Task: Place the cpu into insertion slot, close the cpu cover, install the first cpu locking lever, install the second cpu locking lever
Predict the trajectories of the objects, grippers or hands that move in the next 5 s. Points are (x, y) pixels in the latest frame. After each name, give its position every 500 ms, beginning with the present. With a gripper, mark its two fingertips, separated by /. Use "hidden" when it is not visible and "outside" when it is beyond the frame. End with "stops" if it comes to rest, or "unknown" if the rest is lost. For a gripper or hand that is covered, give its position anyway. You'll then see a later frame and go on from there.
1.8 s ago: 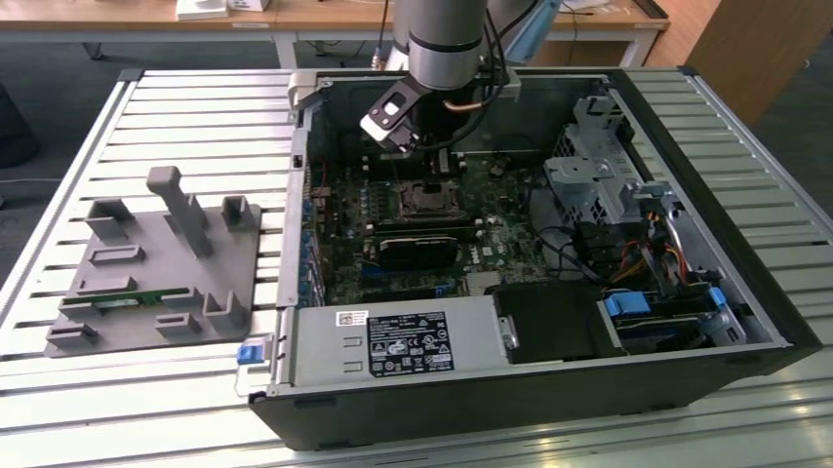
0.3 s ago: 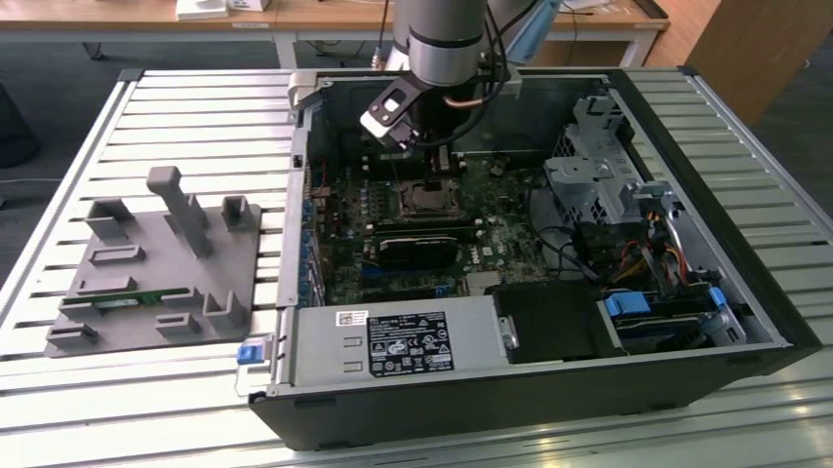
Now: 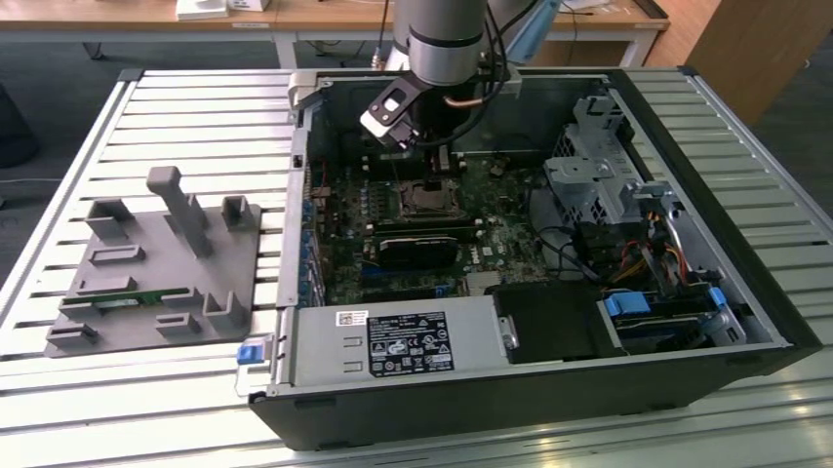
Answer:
gripper: (431, 200)/(431, 200) (431, 198)/(431, 198) (432, 196)/(431, 196) (432, 194)/(432, 194) (432, 192)/(432, 192) (432, 190)/(432, 189) (433, 186)/(433, 186) (434, 180)/(434, 179) stops

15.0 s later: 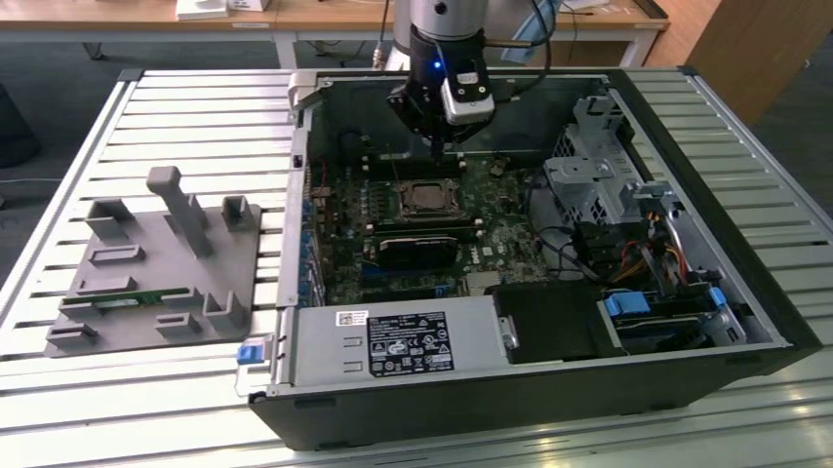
gripper: (436, 172)/(436, 172) (436, 171)/(436, 171) (436, 171)/(435, 171) (436, 171)/(435, 171) (436, 171)/(435, 171) (435, 171)/(434, 171) (430, 171)/(430, 171) (427, 171)/(426, 171) (424, 171)/(423, 171) (420, 172)/(420, 172) (412, 172)/(412, 172)

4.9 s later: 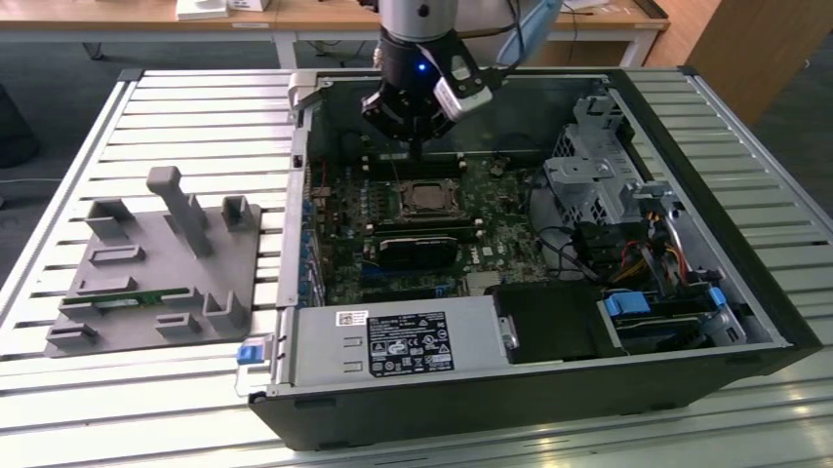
gripper: (414, 172)/(413, 172) (405, 173)/(405, 173) (397, 174)/(397, 174) (393, 175)/(393, 175) (390, 176)/(389, 176) (385, 176)/(384, 176) (383, 174)/(382, 174) (382, 170)/(382, 170) (382, 169)/(382, 169) (387, 168)/(387, 168) (395, 167)/(395, 167)

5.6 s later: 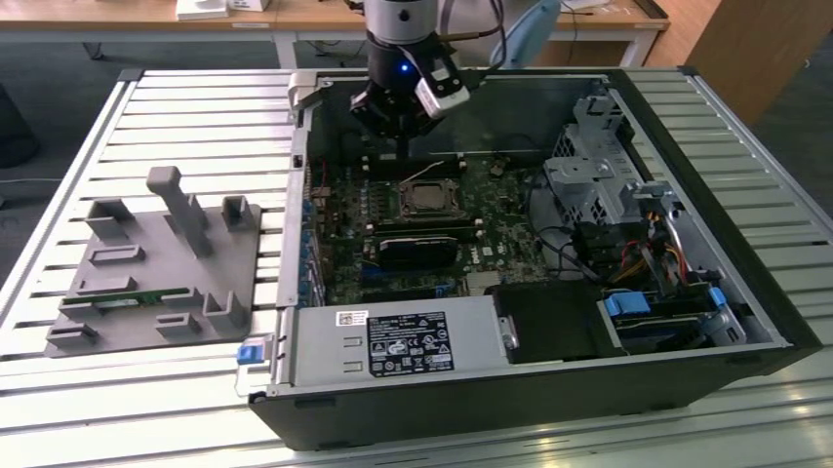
gripper: (401, 168)/(401, 168) (402, 165)/(401, 165) (405, 167)/(404, 167) (412, 169)/(412, 169) (418, 173)/(417, 173) (422, 175)/(421, 175) (422, 176)/(422, 176) (424, 176)/(424, 176) (427, 177)/(427, 177) stops

